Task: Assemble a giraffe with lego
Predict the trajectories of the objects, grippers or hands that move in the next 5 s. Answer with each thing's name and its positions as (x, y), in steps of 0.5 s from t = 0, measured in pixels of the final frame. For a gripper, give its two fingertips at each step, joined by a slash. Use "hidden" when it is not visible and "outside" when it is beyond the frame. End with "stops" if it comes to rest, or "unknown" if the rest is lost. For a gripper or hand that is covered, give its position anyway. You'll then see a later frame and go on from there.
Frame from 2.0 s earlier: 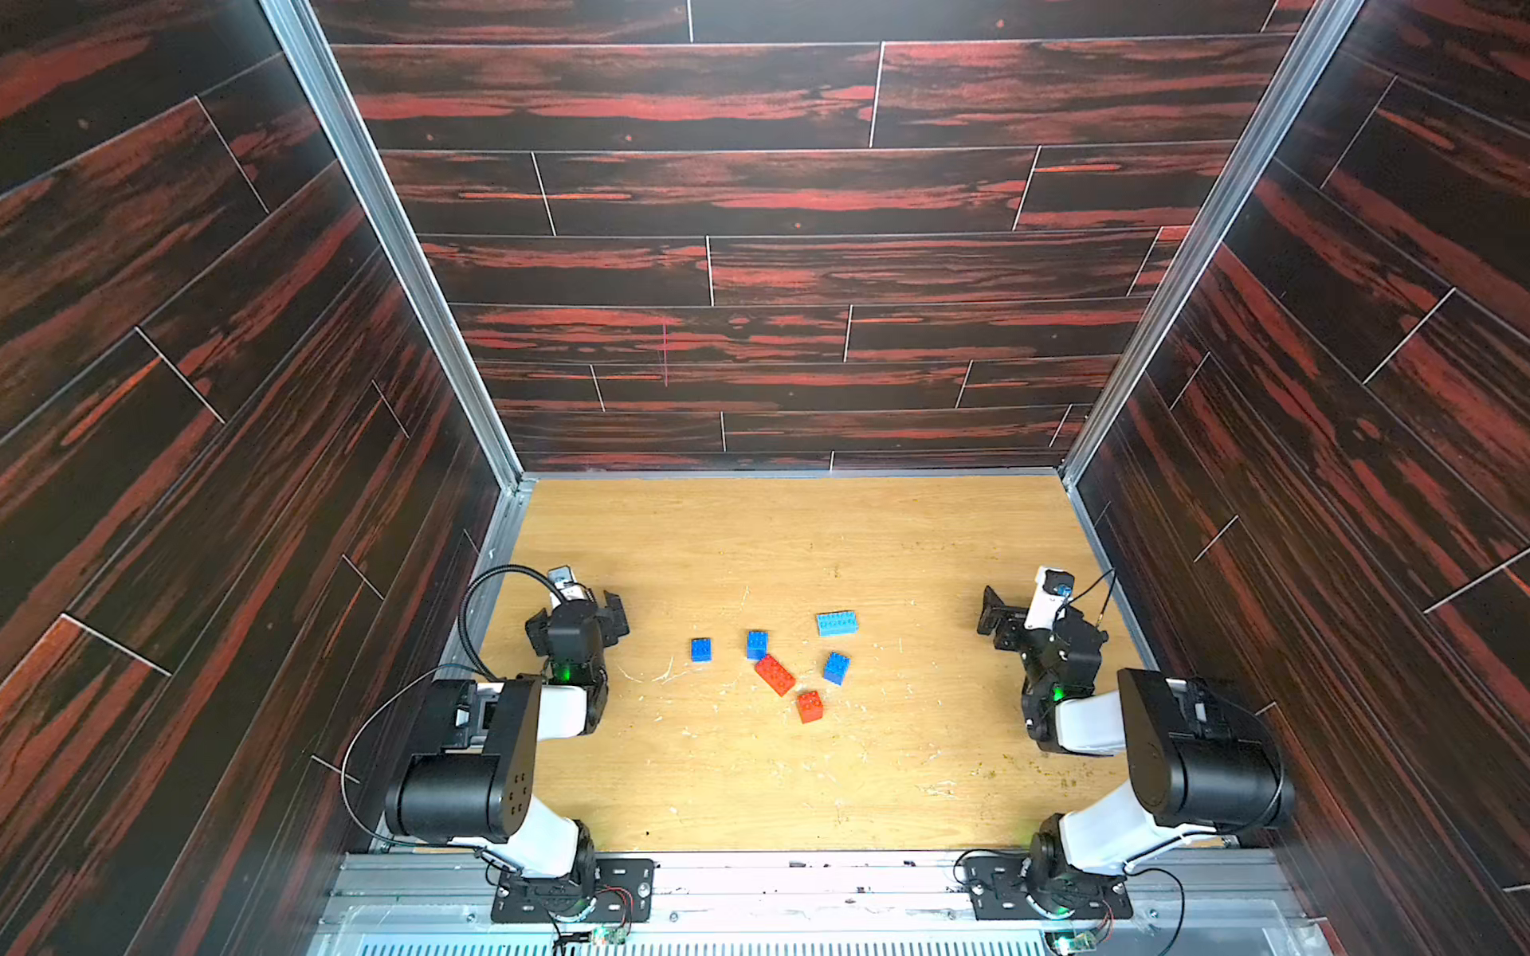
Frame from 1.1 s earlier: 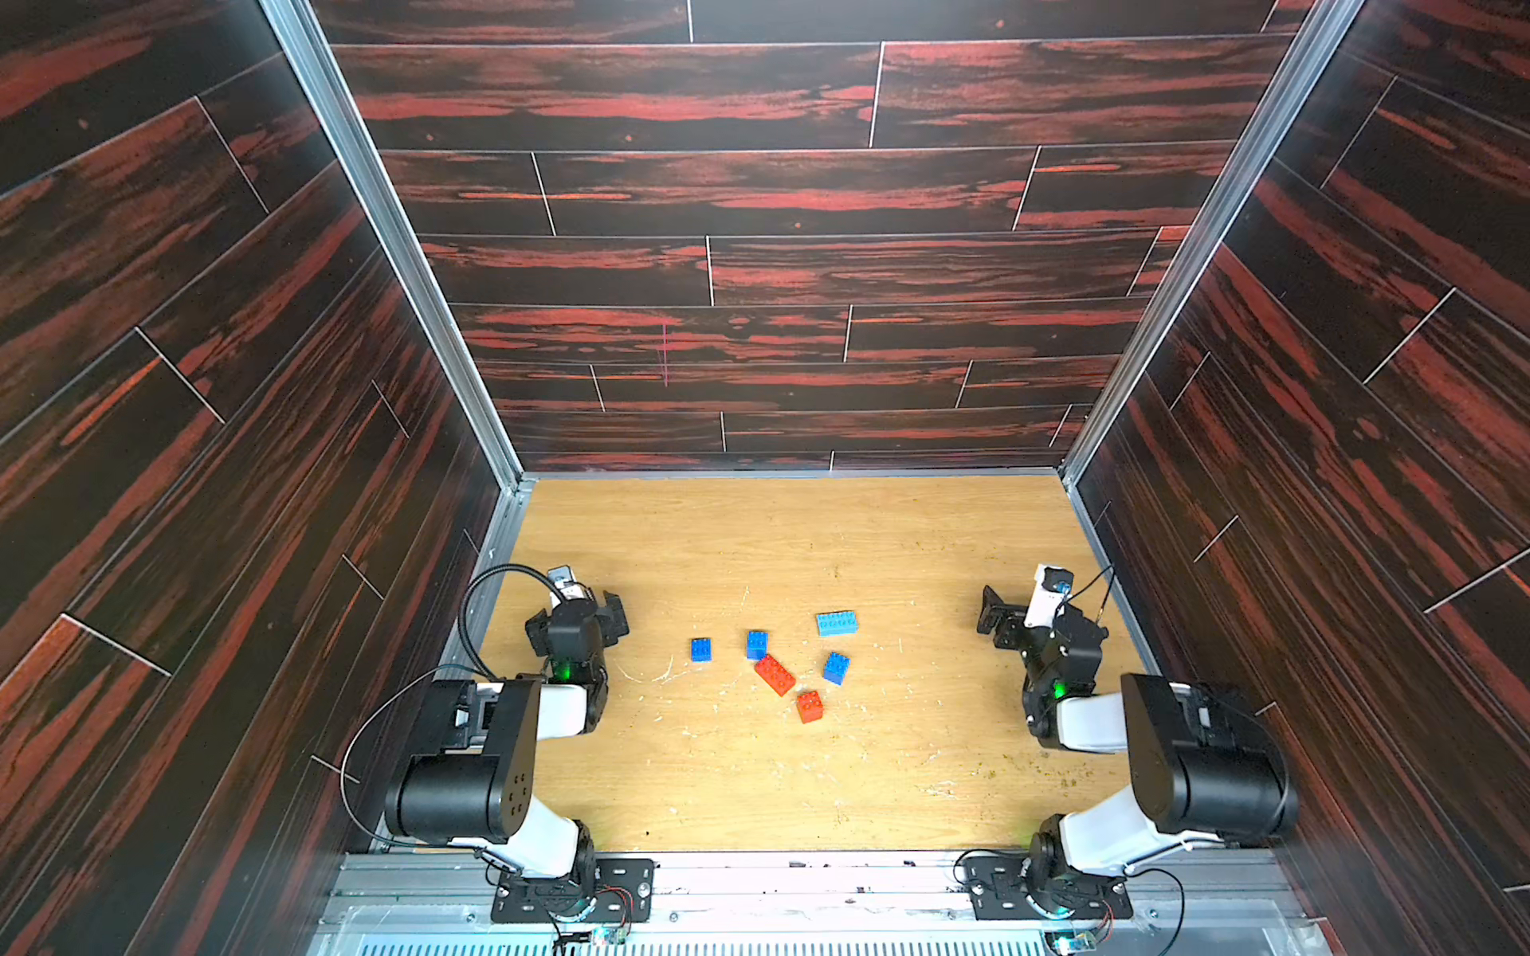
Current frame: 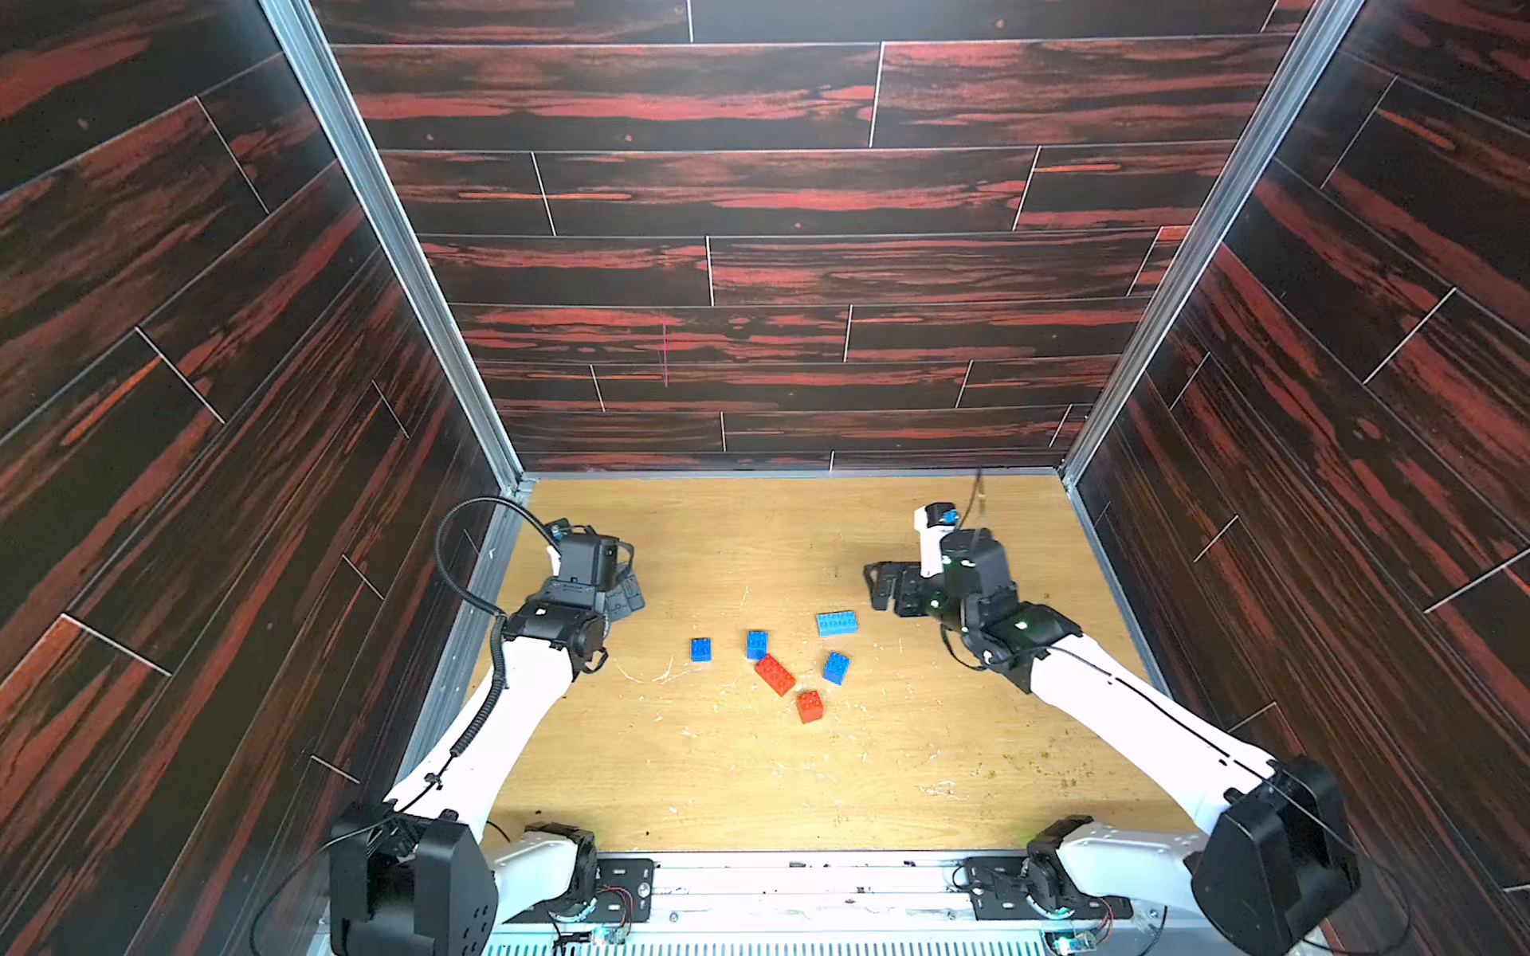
blue square lego brick: (756, 643) (756, 643) (756, 643) (756, 643) (756, 643) (758, 645) (770, 650) stops
robot's left gripper: (558, 603)/(620, 581) (582, 627)/(643, 606) (591, 636)/(651, 614) (594, 637)/(654, 615) stops
robot's right gripper: (866, 569)/(920, 569) (828, 637)/(876, 638) (806, 650)/(848, 651) (751, 642)/(795, 636) (728, 632)/(769, 626) (745, 641)/(773, 638) (761, 645)/(778, 644) (778, 648)/(796, 648) (767, 646)/(786, 645) (762, 640)/(800, 638) (815, 650)/(854, 654)

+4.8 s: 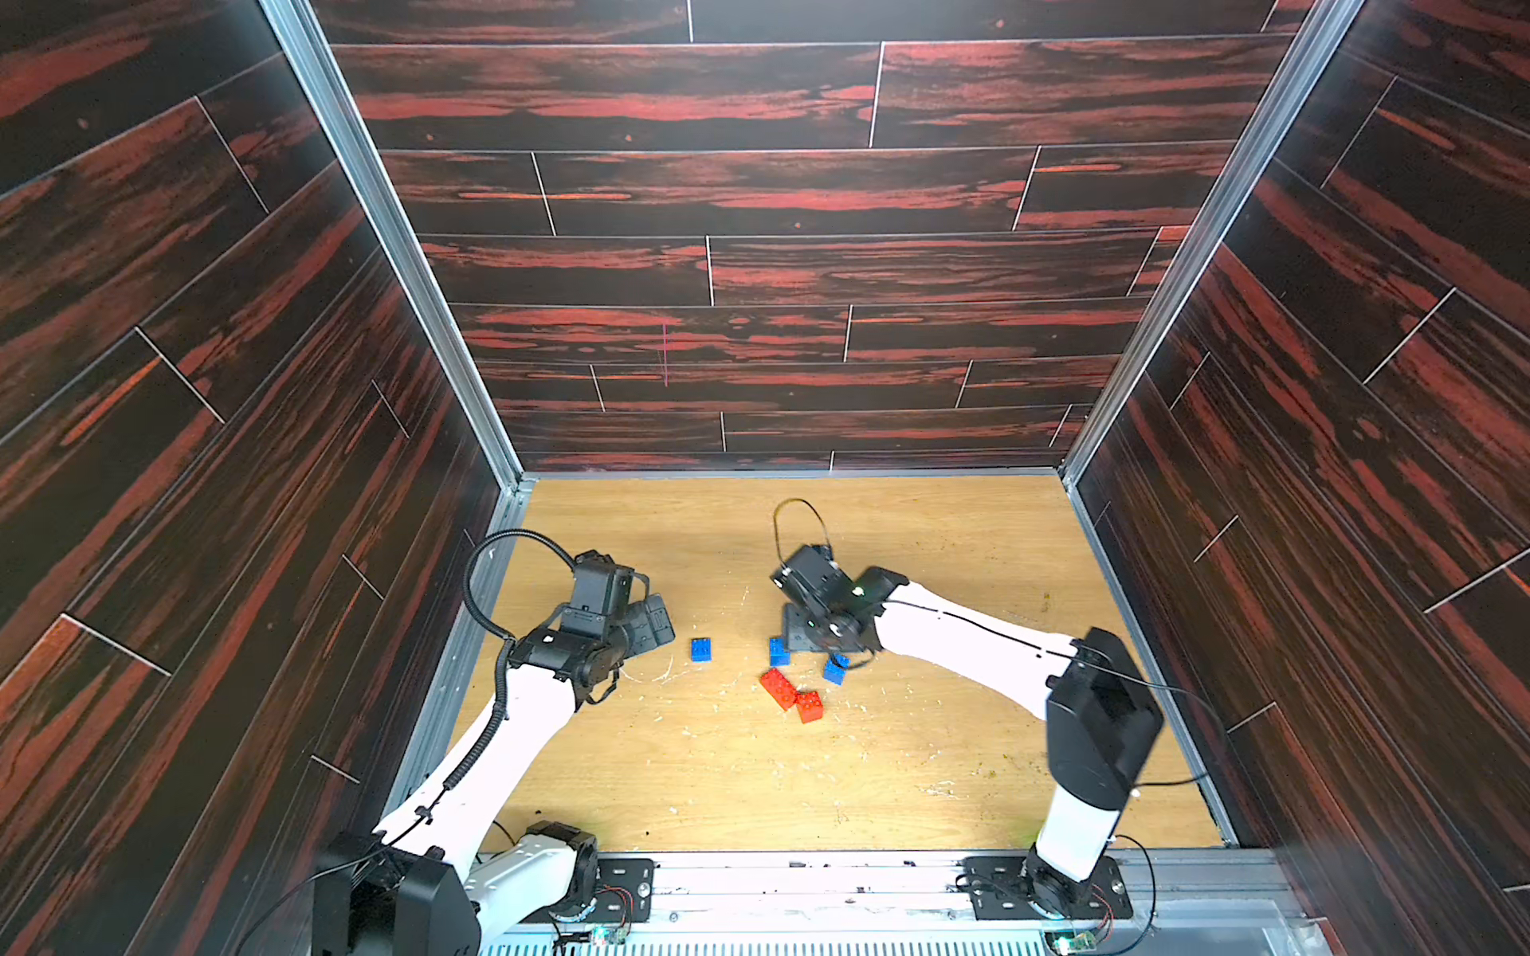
robot's right gripper: (790, 632)/(829, 633) (820, 657)/(857, 663) (825, 662)/(842, 665) (812, 651)/(830, 650) (805, 651)/(838, 649) (817, 623)/(873, 620) (816, 609)/(865, 604) (815, 619)/(859, 614) stops

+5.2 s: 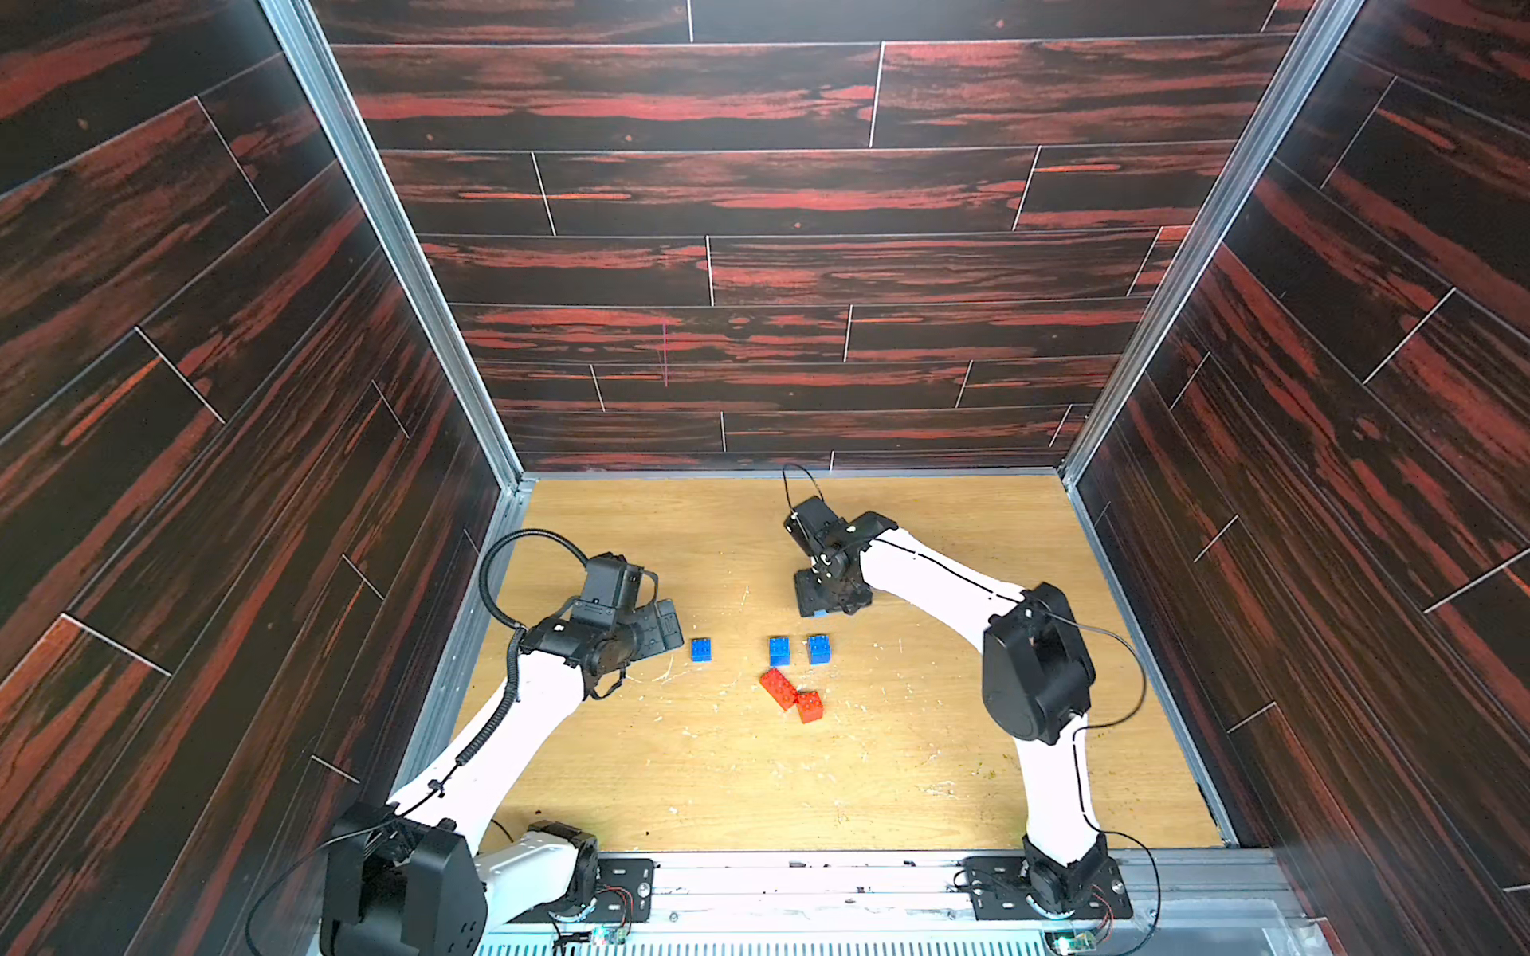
long light blue lego brick: (825, 607) hidden hidden (794, 641) (794, 639) (793, 641) (792, 641) (799, 641) (801, 641) (794, 641) (787, 641)
robot's right gripper: (808, 607)/(843, 601) (786, 591)/(824, 588) (767, 625)/(804, 621) (773, 645)/(810, 640) (770, 639)/(807, 635) (770, 643)/(806, 640) (765, 644)/(801, 640) (776, 644)/(812, 637) (778, 645)/(814, 639) (770, 646)/(806, 639) (764, 645)/(800, 638)

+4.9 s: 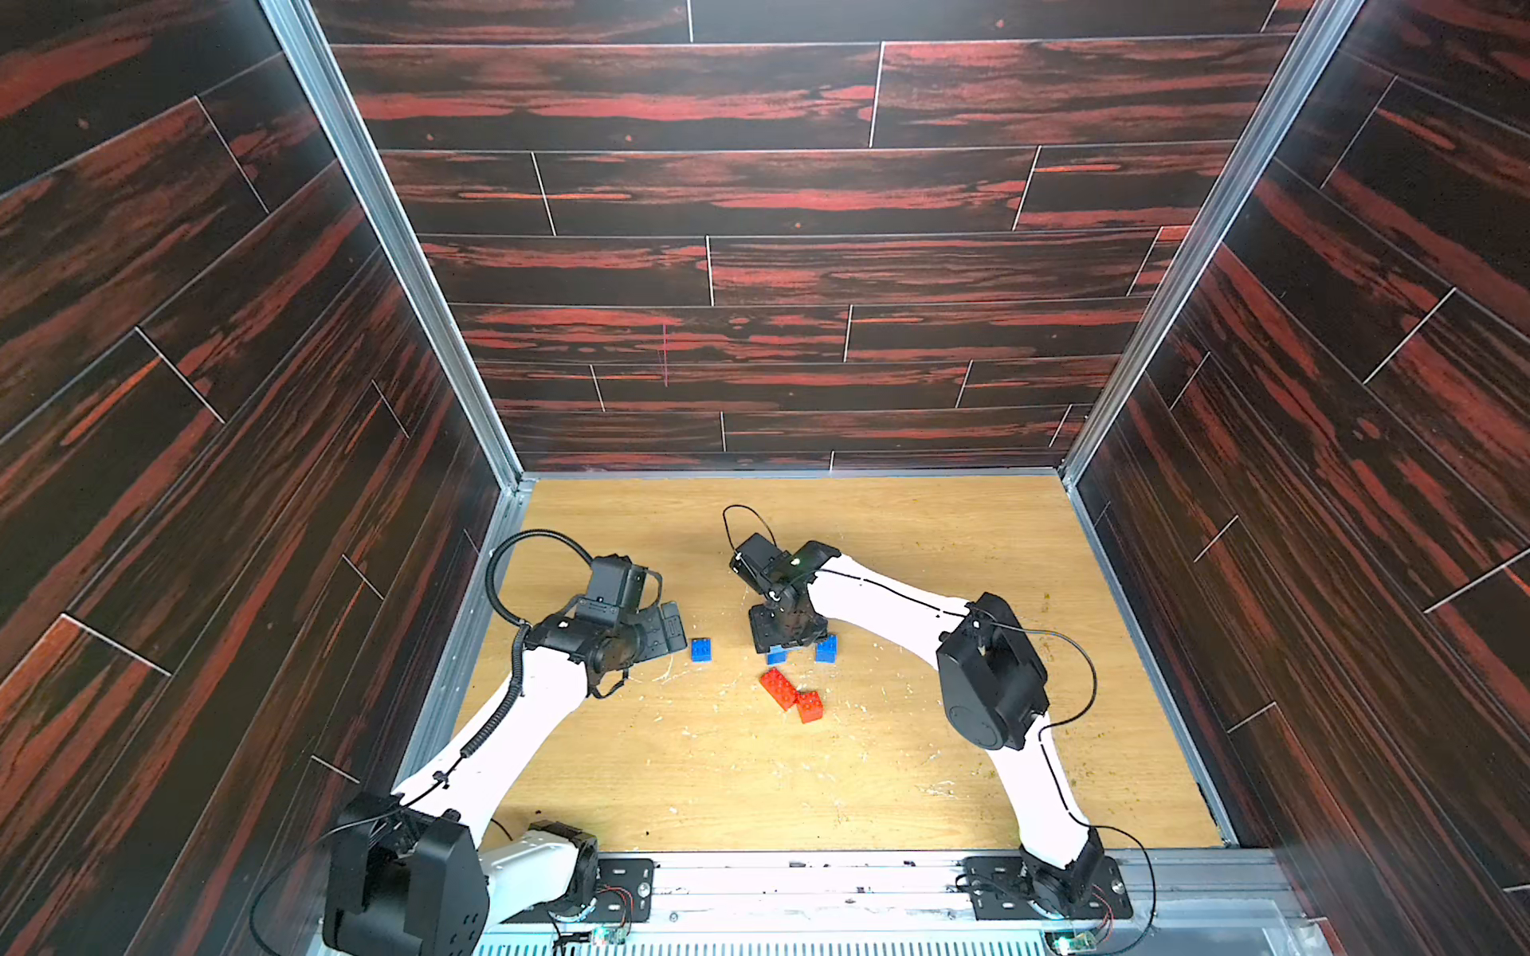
robot's left gripper: (617, 645)/(676, 627) (617, 645)/(676, 628) (617, 645)/(676, 628) (617, 645)/(676, 628) (617, 645)/(676, 628) (617, 645)/(676, 628) (617, 645)/(676, 628) (617, 645)/(677, 628) (661, 647)/(701, 637) (734, 631)/(735, 630) (766, 653)/(767, 652)
robot's right gripper: (764, 646)/(800, 638) (765, 645)/(801, 641) (764, 647)/(808, 643) (764, 645)/(809, 640) (760, 642)/(806, 636) (761, 642)/(807, 635) (763, 640)/(809, 633) (773, 641)/(819, 635) (786, 628)/(834, 622) (823, 621)/(872, 620) (828, 630)/(876, 630)

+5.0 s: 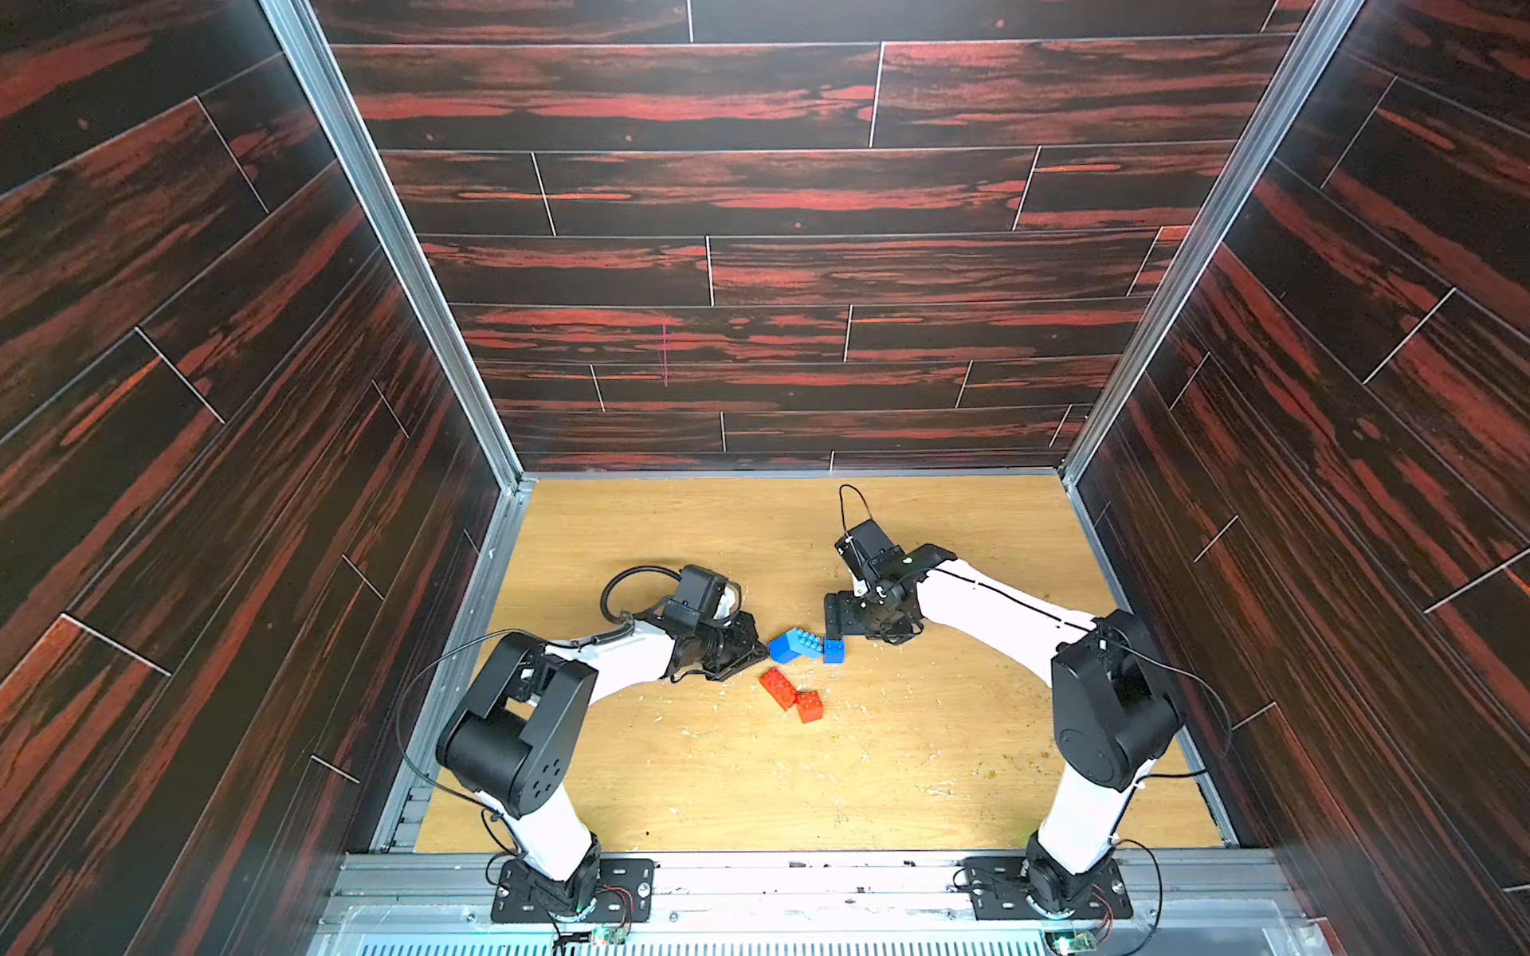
robot's left gripper: (766, 653)/(767, 652) (771, 646)/(772, 645) (768, 650)/(769, 649) (760, 642)/(785, 624) (754, 637)/(797, 616) (765, 664)/(806, 643) (772, 662)/(810, 640) (778, 655)/(811, 637) (775, 650)/(800, 632) (778, 641)/(796, 620) (775, 633)/(787, 614)
robot's right gripper: (828, 630)/(876, 630) (831, 630)/(878, 631) (831, 629)/(880, 629) (833, 631)/(882, 630) (833, 632)/(882, 631) (842, 628)/(892, 628) (845, 633)/(894, 633) (847, 634)/(897, 633) (837, 635)/(885, 636) (825, 638)/(871, 640) (821, 594)/(859, 596)

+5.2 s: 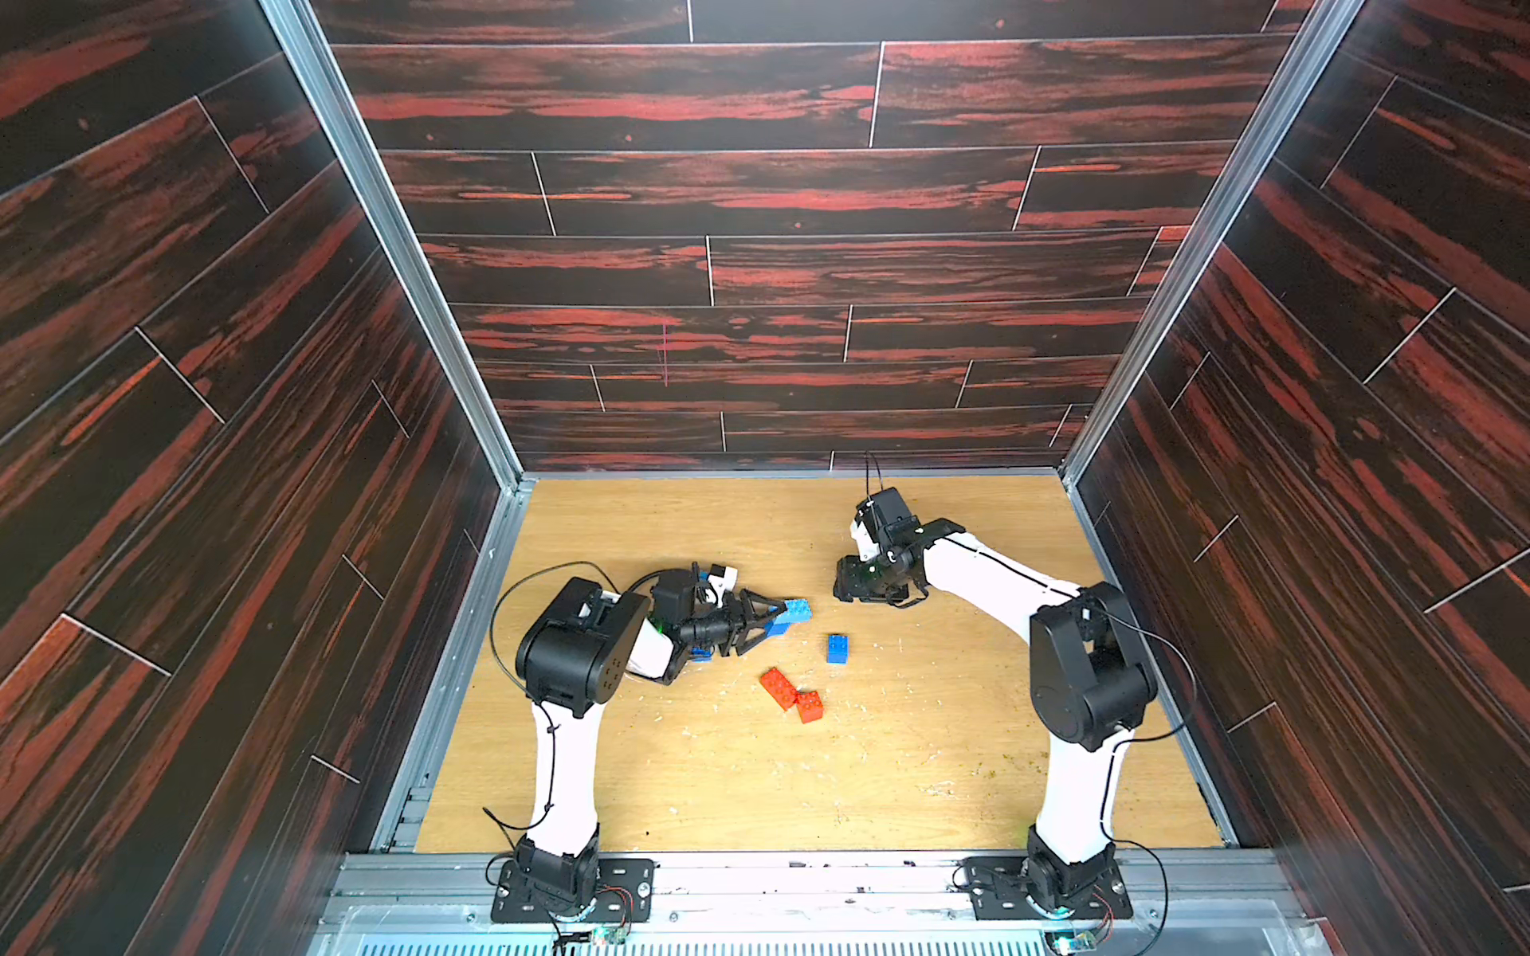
blue square lego brick: (774, 624) (774, 624) (774, 624) (772, 624) (767, 624) (763, 626) (759, 630) (756, 633) (758, 652) stops
long light blue lego brick: (791, 612) (791, 609) (794, 612) (791, 614) (786, 614) (782, 616) (778, 619) (774, 621) (772, 643) stops
robot's right gripper: (834, 592)/(863, 593) (821, 610)/(840, 611) (810, 614)/(821, 615) (807, 616)/(817, 617) (803, 611)/(813, 612) (796, 614)/(806, 615) (796, 616)/(814, 617) (801, 611)/(827, 602) (779, 647)/(801, 626) (776, 649)/(796, 626) (767, 656)/(781, 635)

